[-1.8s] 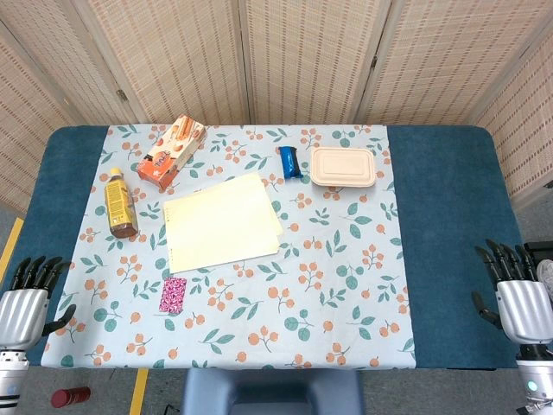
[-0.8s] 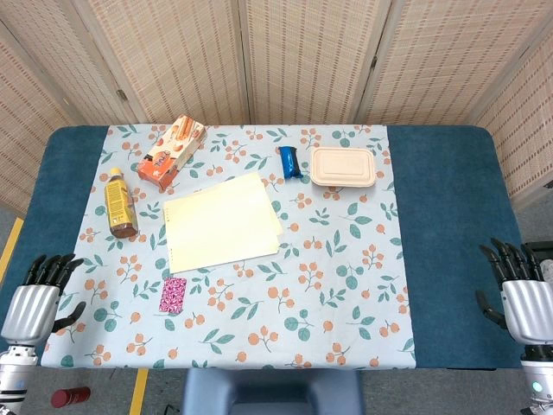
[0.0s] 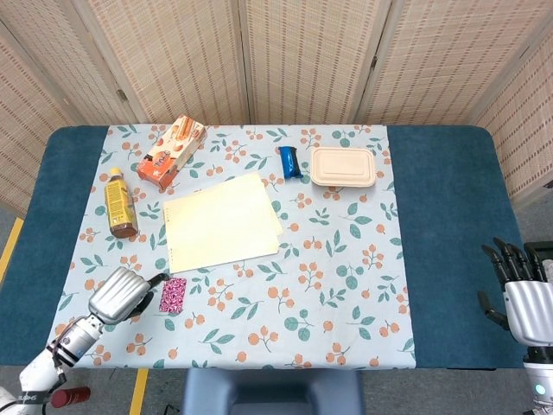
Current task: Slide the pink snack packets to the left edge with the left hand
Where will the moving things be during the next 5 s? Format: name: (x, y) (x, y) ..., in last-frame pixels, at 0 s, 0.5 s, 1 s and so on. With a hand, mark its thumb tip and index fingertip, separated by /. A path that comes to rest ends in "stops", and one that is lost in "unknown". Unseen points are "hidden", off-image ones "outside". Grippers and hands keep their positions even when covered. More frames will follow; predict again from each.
pink patterned packet: (173, 295) (173, 295) (173, 295) (173, 295) (168, 294) (150, 293) (146, 293) (146, 293) (145, 293) (137, 292) (127, 294)
pink patterned packet: hidden hidden hidden hidden (171, 295) (160, 293) (158, 293) (158, 293) (158, 293) (149, 292) (138, 294)
left robot hand: (152, 294)/(168, 278) (161, 301)/(179, 282) (161, 307)/(177, 288) (160, 310)/(175, 291) (157, 310)/(172, 290) (133, 307)/(145, 287) (127, 305)/(138, 285) (148, 306)/(160, 287) (152, 307)/(165, 288) (143, 308)/(155, 289) (132, 309)/(144, 288)

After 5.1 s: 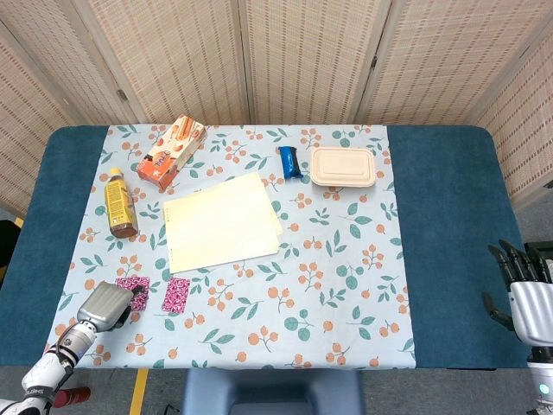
pink patterned packet: (125, 294) (125, 294) (125, 294) (125, 294) (123, 295) (123, 295) (123, 295) (120, 295) (110, 298) (105, 302) (105, 302)
left robot hand: (130, 309)/(142, 288) (120, 309)/(132, 289) (115, 308)/(126, 287) (115, 309)/(127, 288) (111, 310)/(121, 290) (105, 310)/(114, 290) (119, 308)/(130, 287) (120, 309)/(131, 289) (110, 310)/(121, 289) (110, 311)/(122, 285) (135, 315)/(150, 275)
right robot hand: (484, 293)/(488, 246) (483, 293)/(487, 246) (483, 293)/(487, 246) (484, 294)/(488, 247) (486, 295)/(490, 247) (487, 294)/(492, 248) (490, 296)/(496, 249) (491, 296)/(497, 250) (489, 296)/(494, 249) (490, 295)/(495, 248) (493, 297)/(499, 250)

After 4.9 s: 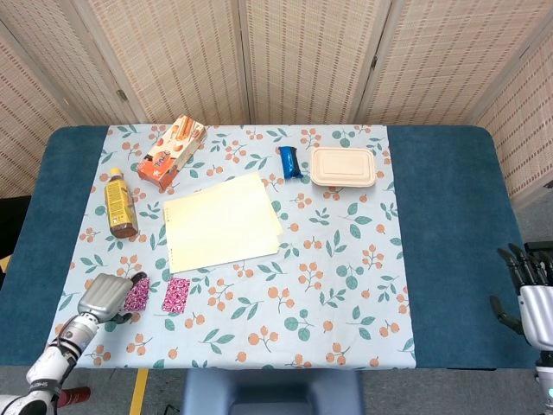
pink patterned packet: (176, 295) (176, 295) (176, 295) (176, 295) (176, 295) (178, 294) (159, 291) (121, 298) (106, 300) stops
left robot hand: (130, 315)/(145, 275) (153, 314)/(168, 275) (164, 316)/(182, 278) (166, 316)/(182, 277) (168, 314)/(182, 276) (170, 311)/(184, 275) (153, 307)/(162, 271) (118, 316)/(122, 278) (104, 321)/(105, 281) stops
right robot hand: (493, 297)/(499, 250) (493, 297)/(500, 251) (499, 298)/(505, 252) (500, 298)/(508, 252) stops

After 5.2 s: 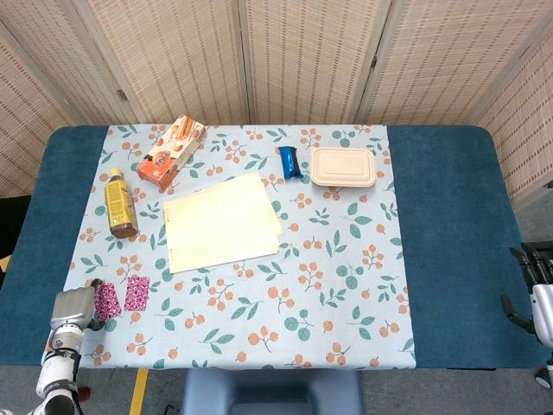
pink patterned packet: (137, 294) (137, 294) (137, 294) (137, 294) (139, 293) (122, 293) (106, 300) stops
left robot hand: (104, 323)/(100, 282) (113, 316)/(120, 267) (130, 318)/(138, 275) (129, 316)/(138, 273) (131, 314)/(139, 272) (116, 315)/(120, 273) (100, 322)/(100, 280) (100, 324)/(97, 283) (102, 324)/(99, 282) (103, 325)/(101, 278) (105, 306)/(102, 262)

